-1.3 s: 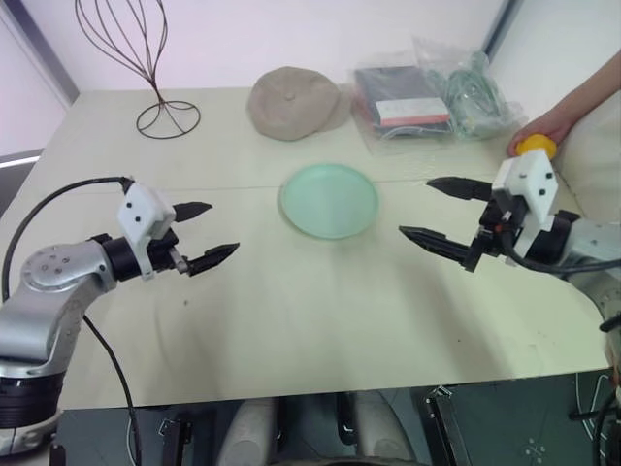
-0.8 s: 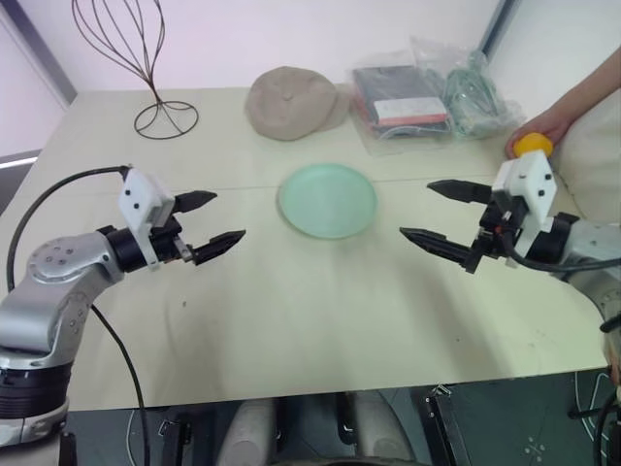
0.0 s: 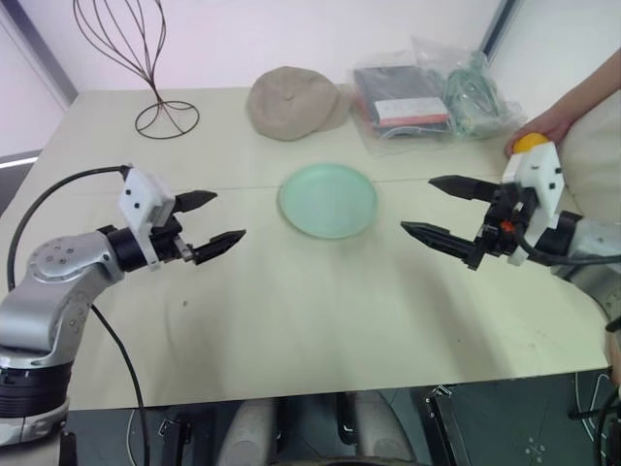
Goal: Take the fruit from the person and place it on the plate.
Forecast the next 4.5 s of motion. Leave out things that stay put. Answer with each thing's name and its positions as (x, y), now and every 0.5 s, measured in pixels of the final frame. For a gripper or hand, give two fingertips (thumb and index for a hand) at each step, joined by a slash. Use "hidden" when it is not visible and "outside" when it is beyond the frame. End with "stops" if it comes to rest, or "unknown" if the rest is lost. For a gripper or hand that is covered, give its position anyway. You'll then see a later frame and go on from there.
yellow mango: (532, 150) (419, 119) (278, 79) (218, 68) (212, 73) (211, 73) (261, 115) (303, 164) (324, 195) (324, 201)
left gripper: (217, 194)/(245, 231) (213, 175)/(245, 205) (208, 152)/(244, 175) (201, 110)/(242, 126) (197, 76)/(241, 89) (197, 68)/(241, 80) (256, 109)/(284, 127) (300, 156)/(318, 180) (320, 186)/(333, 213) (305, 130)/(327, 160)
right gripper: (428, 181)/(401, 223) (426, 179)/(398, 221) (423, 177)/(394, 218) (421, 175)/(392, 217) (423, 177)/(393, 219) (426, 177)/(395, 218) (421, 178)/(390, 219) (418, 182)/(386, 224) stops
person's hand: (540, 147)/(507, 153) (414, 106)/(394, 114) (256, 55)/(251, 64) (189, 41)/(189, 38) (183, 48)/(184, 35) (233, 14)/(212, 15) (529, 172)/(507, 151) stops

